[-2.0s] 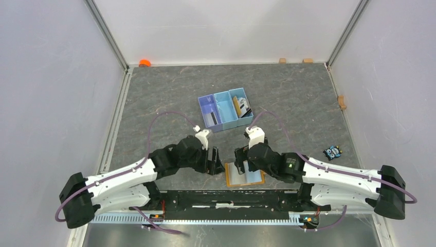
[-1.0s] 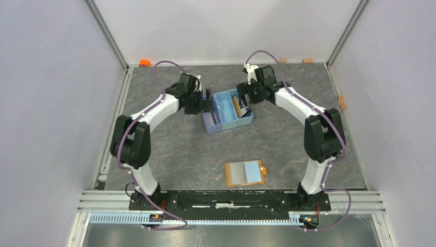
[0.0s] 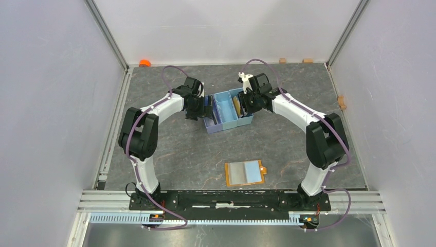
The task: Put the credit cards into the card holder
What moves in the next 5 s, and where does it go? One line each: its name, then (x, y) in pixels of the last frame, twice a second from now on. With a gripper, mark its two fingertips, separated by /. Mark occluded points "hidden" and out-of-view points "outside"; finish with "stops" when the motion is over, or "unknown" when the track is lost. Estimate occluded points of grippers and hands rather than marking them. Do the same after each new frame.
white credit card with black stripe: (243, 106) (243, 106) (241, 104) (239, 108) (230, 145) (225, 167) (224, 167) (227, 161) (233, 159) (250, 165) (251, 171)
robot's left gripper: (199, 119)/(213, 118) (199, 119)/(213, 118) (197, 118)/(212, 117) (194, 107)/(209, 108) (217, 142)/(224, 153) (226, 163)/(227, 168) (226, 168)/(226, 168) (229, 157)/(229, 157) (225, 161)/(231, 162) (220, 174)/(229, 174) (223, 172)/(230, 172)
robot's right gripper: (242, 112)/(249, 109) (245, 112)/(245, 112) (246, 104)/(246, 104) (247, 104)/(247, 104) (237, 153)/(237, 153) (235, 163)/(235, 163) (236, 168)/(240, 157) (232, 164)/(233, 160) (235, 161)/(235, 161) (253, 164)/(253, 164) (252, 172)/(252, 172)

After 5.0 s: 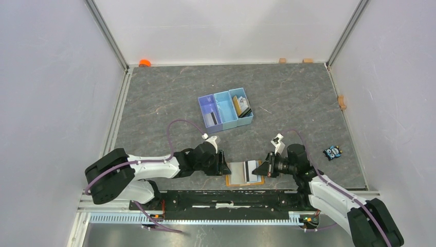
white credit card with black stripe: (251, 171) (249, 168) (249, 168) (249, 171) (248, 174) (247, 175) (247, 175) (246, 174) (245, 173) (243, 173) (241, 173)
robot's right gripper: (252, 172)/(252, 172) (251, 169)/(251, 169) (251, 169)/(251, 169) (252, 173)/(252, 173) (251, 175)/(251, 175) (249, 176)/(249, 176) (249, 176)/(249, 176) (248, 175)/(248, 175) (247, 174)/(247, 174) (244, 173)/(244, 173) (242, 173)/(243, 173)

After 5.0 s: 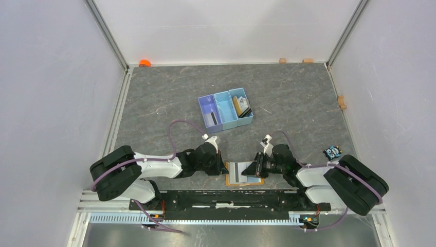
orange card holder: (245, 173) (246, 171) (246, 170) (246, 170) (243, 171) (243, 171) (244, 169) (246, 160) (244, 170) stops
white credit card with black stripe: (241, 173) (242, 170) (241, 170) (239, 170) (236, 172) (236, 172) (237, 170) (243, 161) hidden (240, 174) (240, 175)
robot's left gripper: (228, 172)/(228, 172) (228, 172)/(228, 172) (228, 172)/(228, 172) (228, 172)/(228, 172) (219, 172)/(224, 172) (216, 173)/(221, 173) (215, 172)/(220, 171) (214, 165)/(219, 164) (216, 164)/(220, 164) (220, 161)/(228, 161) (225, 161)/(233, 160)
robot's right gripper: (242, 173)/(243, 173) (244, 165)/(249, 165) (242, 168)/(247, 167) (236, 171)/(244, 168) (249, 156)/(264, 152) (259, 164)/(267, 162) (261, 163)/(262, 163) (259, 147)/(259, 147) (242, 170)/(242, 169) (236, 159)/(247, 152) (255, 166)/(265, 162)

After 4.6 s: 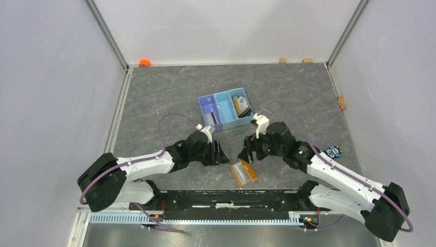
orange card holder: (244, 173) (244, 172) (243, 172) (244, 172) (244, 173) (243, 171) (245, 149) hidden (236, 169) stops
robot's left gripper: (222, 162)/(229, 161) (225, 161)/(233, 160) (229, 162)/(239, 162) (229, 171)/(233, 172) (232, 171)/(232, 171) (232, 171)/(233, 171) (204, 149)/(214, 148) (201, 150)/(210, 150) (215, 156)/(223, 158) (225, 160)/(231, 162) (231, 173)/(234, 175)
robot's right gripper: (239, 155)/(250, 149) (255, 168)/(265, 164) (245, 172)/(255, 166) (245, 170)/(254, 165) (242, 173)/(247, 170) (243, 173)/(244, 173) (244, 147)/(244, 147) (239, 170)/(243, 159) (238, 183)/(248, 173) (242, 180)/(249, 178) (243, 168)/(249, 168)

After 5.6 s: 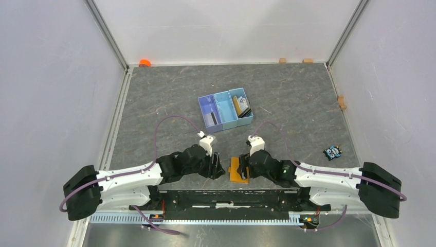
orange card holder: (239, 170) (237, 168) (236, 164) (238, 163) (240, 164) (237, 163) (230, 160) (226, 160) (234, 172) (227, 174) (221, 173)
robot's left gripper: (216, 168)/(225, 171) (217, 169)/(224, 172) (224, 165)/(230, 170) (228, 162)/(235, 170) (231, 164)/(237, 171) (232, 164)/(234, 167) (223, 162)/(225, 164) (219, 167)/(221, 168) (225, 170)/(227, 173) (216, 175)/(218, 176) (211, 169)/(213, 169)
robot's right gripper: (238, 170)/(251, 165) (236, 175)/(248, 171) (244, 171)/(254, 169) (242, 171)/(254, 168) (243, 168)/(255, 164) (240, 164)/(254, 159) (236, 160)/(249, 156) (234, 161)/(248, 156) (242, 167)/(255, 159) (235, 177)/(243, 170) (226, 174)/(237, 166)

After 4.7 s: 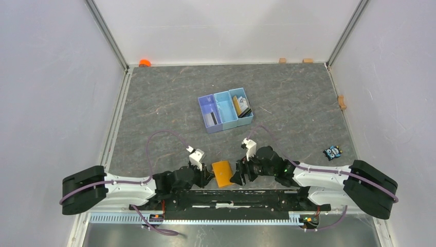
orange card holder: (223, 173) (220, 172) (218, 171) (216, 171) stops
robot's left gripper: (213, 172)/(215, 173) (210, 167)/(211, 168) (203, 167)/(211, 169) (196, 171)/(207, 170) (202, 169)/(208, 168) (205, 169)/(206, 168) (204, 168)/(206, 168) (204, 167)/(204, 167) (206, 168)/(206, 168) (209, 169)/(209, 169) (210, 170)/(210, 170)
robot's right gripper: (230, 179)/(239, 172) (224, 169)/(236, 162) (217, 169)/(229, 161) (217, 168)/(229, 161) (217, 168)/(229, 161) stops

